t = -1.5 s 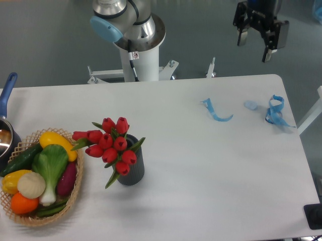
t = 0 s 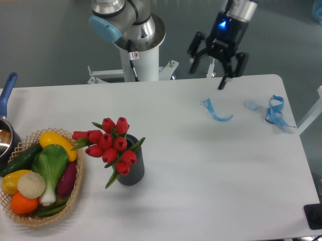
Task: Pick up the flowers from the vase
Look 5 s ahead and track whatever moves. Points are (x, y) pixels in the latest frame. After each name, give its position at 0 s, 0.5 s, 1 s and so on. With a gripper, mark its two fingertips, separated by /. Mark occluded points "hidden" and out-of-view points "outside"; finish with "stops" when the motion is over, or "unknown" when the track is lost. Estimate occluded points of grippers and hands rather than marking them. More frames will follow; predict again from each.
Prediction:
red tulip bouquet: (113, 148) (113, 148) (113, 148) (113, 148) (113, 148) (113, 148) (110, 146) (106, 144) (107, 144) (113, 137) (119, 125)
gripper: (218, 88)/(191, 74) (187, 105)/(162, 87) (164, 134)/(140, 114) (150, 149)/(128, 128) (138, 151)/(118, 129) (126, 155)/(108, 131) (123, 154)/(109, 137) (118, 151)/(110, 141) (117, 150)/(112, 144) (120, 145)/(114, 140) (127, 132)/(121, 126)

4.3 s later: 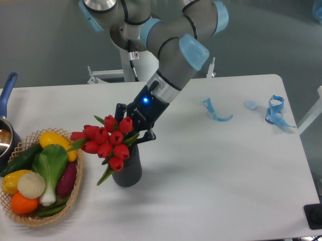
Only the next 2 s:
red tulip bouquet: (110, 144) (116, 129) (122, 120) (124, 112) (153, 108)
gripper: (120, 150)/(115, 144) (122, 137)/(116, 131) (128, 130)/(121, 124) (126, 122)/(118, 116) (144, 118)/(135, 113)

